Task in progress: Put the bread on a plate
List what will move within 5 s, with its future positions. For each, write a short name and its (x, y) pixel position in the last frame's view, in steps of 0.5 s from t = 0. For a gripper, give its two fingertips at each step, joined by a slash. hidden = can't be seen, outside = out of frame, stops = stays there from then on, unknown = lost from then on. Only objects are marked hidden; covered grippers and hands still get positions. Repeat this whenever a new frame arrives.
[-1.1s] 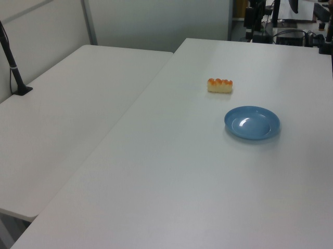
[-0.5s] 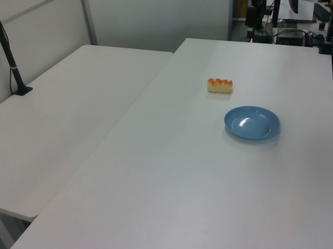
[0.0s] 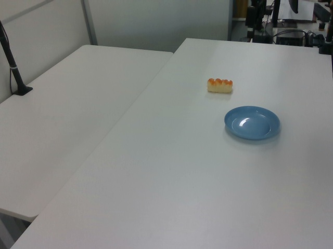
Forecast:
bread roll: (220, 86) (220, 86) (220, 86) (220, 86) (220, 86) (220, 86) (220, 86) (216, 85) (217, 92) (228, 104) (243, 113)
gripper: (258, 30)/(251, 38) (258, 32)/(251, 40) (251, 46)/(244, 55) (235, 56)/(226, 66) (237, 66)/(229, 76) (232, 74)/(226, 85) (225, 83)/(219, 93) (219, 86)/(215, 91) (219, 92)/(216, 97) (230, 107)/(228, 112) (246, 115)/(244, 121)

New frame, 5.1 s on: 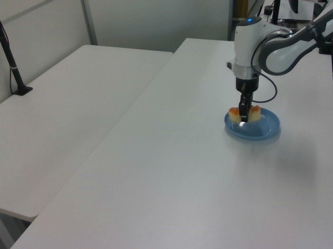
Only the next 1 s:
bread roll: (245, 114) (248, 122) (249, 124)
gripper: (247, 115)/(245, 122) (251, 111)/(246, 124) (243, 80)/(235, 91)

